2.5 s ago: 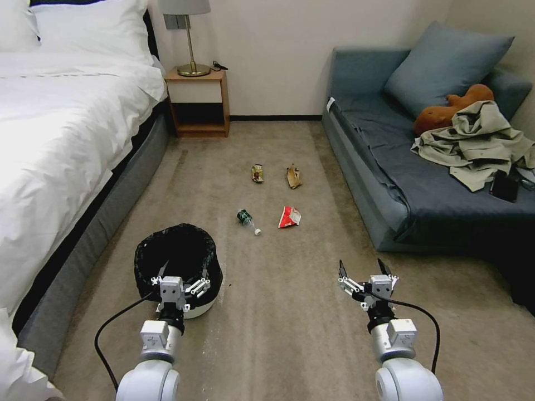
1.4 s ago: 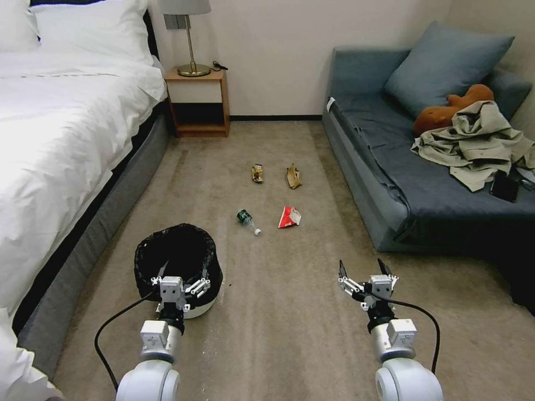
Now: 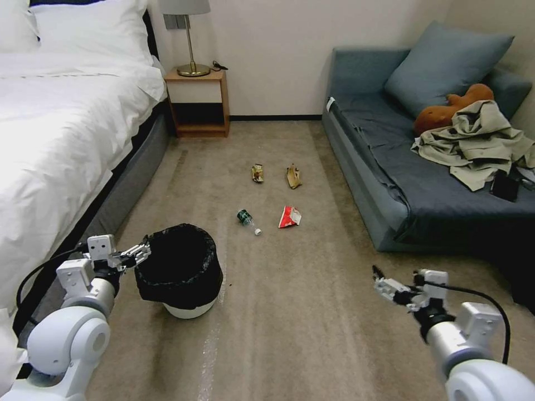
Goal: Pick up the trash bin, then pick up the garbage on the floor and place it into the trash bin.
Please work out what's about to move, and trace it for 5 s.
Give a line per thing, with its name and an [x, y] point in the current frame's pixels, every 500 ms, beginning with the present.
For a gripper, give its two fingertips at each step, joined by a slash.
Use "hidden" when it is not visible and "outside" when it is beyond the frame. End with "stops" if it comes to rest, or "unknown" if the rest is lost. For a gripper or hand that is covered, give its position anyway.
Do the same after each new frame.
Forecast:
trash bin with black liner: [178, 271] [178, 271] [178, 271] [178, 271] [178, 271] [178, 271] [179, 271] [182, 271] [177, 272] [165, 269] [159, 261]
robot's left gripper: [105, 244]/[147, 238] [106, 252]/[146, 246] [111, 258]/[148, 249] [113, 266]/[147, 257] [127, 268]/[158, 259] [129, 270]/[158, 262] [140, 269]/[161, 262] [147, 270]/[150, 269] [144, 273]/[145, 273] [128, 264]/[129, 264] [117, 250]/[117, 250]
robot's right gripper: [418, 274]/[376, 268] [417, 271]/[376, 267] [408, 277]/[368, 274] [402, 285]/[363, 281] [400, 291]/[360, 289] [397, 293]/[357, 292] [395, 297]/[354, 296] [392, 299]/[352, 297] [388, 303]/[348, 301] [376, 298]/[337, 297] [372, 293]/[334, 292]

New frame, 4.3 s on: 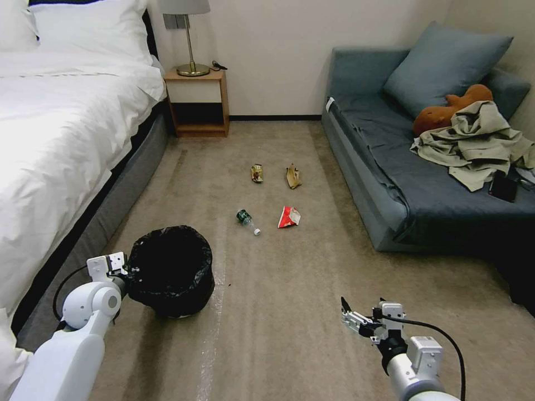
trash bin with black liner: [171, 272] [158, 264] [161, 256] [161, 261] [161, 265] [161, 266] [163, 264] [163, 264] stops
plastic bottle with green label: [248, 221] [248, 221] [248, 221] [248, 221] [248, 222] [248, 224] [249, 231] [248, 240] [247, 252] [246, 267] [244, 287]
red and white wrapper: [289, 217] [289, 217] [289, 217] [289, 217] [289, 218] [290, 221] [291, 227] [292, 236] [293, 247] [295, 262] [297, 280]
robot's left gripper: [134, 269]/[134, 269] [118, 253]/[118, 253] [118, 243]/[119, 243] [119, 252]/[120, 252] stops
robot's right gripper: [381, 301]/[342, 300] [373, 295]/[334, 294] [371, 291]/[333, 291] [369, 290]/[331, 291] [368, 291]/[330, 293] [366, 292]/[329, 294] [363, 295]/[326, 297] [360, 298]/[323, 300] [357, 300]/[320, 302] [356, 302]/[319, 304] [354, 304]/[318, 306]

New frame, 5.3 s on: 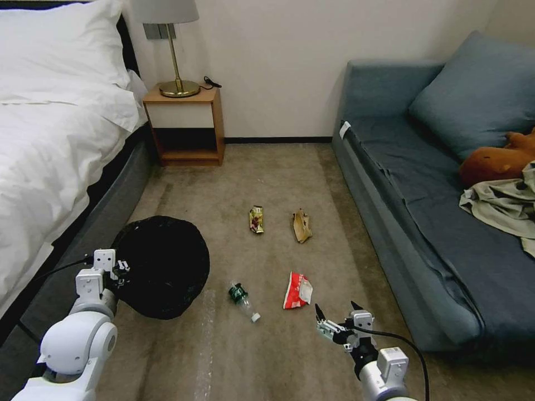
plastic bottle with green label: [243, 300] [241, 328] [239, 354] [239, 356] [239, 356] [239, 356] [239, 356] [239, 356] [239, 356] [239, 356] [242, 351]
red and white wrapper: [298, 291] [299, 317] [302, 340] stops
robot's left gripper: [119, 254]/[120, 254] [118, 253]/[119, 253] [118, 253]/[119, 253] [120, 253]/[121, 253] [121, 258]/[122, 258] [118, 260]/[118, 260] [117, 254]/[118, 254] [119, 253]/[119, 253] [126, 256]/[127, 256] stops
robot's right gripper: [353, 305]/[317, 308] [350, 306]/[315, 309] [345, 306]/[310, 310] [334, 308]/[302, 315] [310, 301]/[283, 313] [282, 295]/[260, 313] [261, 309]/[241, 332] [233, 334]/[214, 363] [240, 337]/[222, 365] [247, 340]/[228, 368] [250, 344]/[234, 368]

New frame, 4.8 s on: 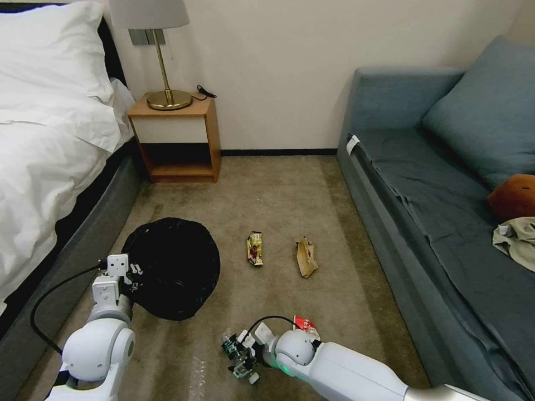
plastic bottle with green label: [239, 356] [247, 345] [255, 333] [271, 288] [265, 229] [210, 196] [184, 235] [172, 273] [164, 282] [161, 282] [158, 280]
robot's left gripper: [130, 257]/[130, 257] [129, 257]/[130, 257] [128, 260]/[128, 260] [123, 263]/[124, 263] [125, 262]/[126, 262] [129, 261]/[129, 261] [126, 260]/[126, 260] [134, 264]/[134, 264] [129, 264]/[129, 264] [125, 262]/[126, 262] [119, 261]/[119, 261]
robot's right gripper: [250, 343]/[232, 369] [247, 348]/[236, 363] [254, 338]/[249, 344] [275, 290]/[270, 295] [275, 231]/[270, 234] [195, 197]/[188, 201] [172, 248]/[165, 253] [181, 260]/[162, 274] [193, 252]/[166, 273] [221, 227]/[195, 243] [285, 259]/[260, 273]

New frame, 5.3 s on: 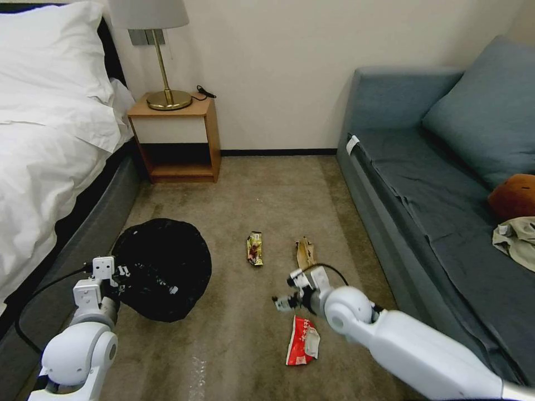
red and white wrapper: [303, 341] [303, 341] [303, 341] [303, 342] [307, 342] [314, 342] [320, 304] [297, 255] [224, 244] [179, 252] [173, 264]
robot's right gripper: [300, 284]/[274, 297] [319, 320]/[293, 332] [327, 325]/[301, 336] [328, 328]/[303, 339] [323, 331]/[306, 338] [318, 332]/[314, 334] [323, 295]/[323, 295] [298, 239]/[298, 239] [237, 226]/[237, 226] [172, 237]/[172, 237] [186, 237]/[173, 247]

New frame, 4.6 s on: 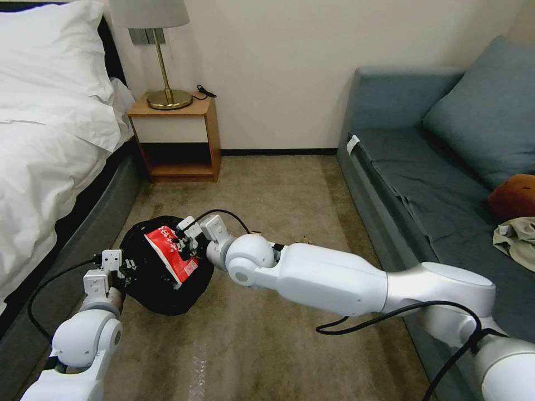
trash bin with black liner: [167, 265] [166, 265] [162, 265] [156, 263] stops
red and white wrapper: [172, 254] [173, 267] [171, 274] [165, 273] stops
robot's left gripper: [127, 253]/[128, 253] [129, 253]/[129, 253] [120, 252]/[120, 252] [114, 253]/[115, 253] stops
robot's right gripper: [174, 239]/[173, 240] [188, 236]/[172, 247] [226, 206]/[196, 221] [297, 227]/[270, 234] [323, 255]/[296, 261] [322, 271]/[295, 277] [324, 274]/[297, 280] [326, 276]/[299, 282] [324, 278]/[298, 284] [326, 279]/[300, 286] [328, 279]/[301, 287]

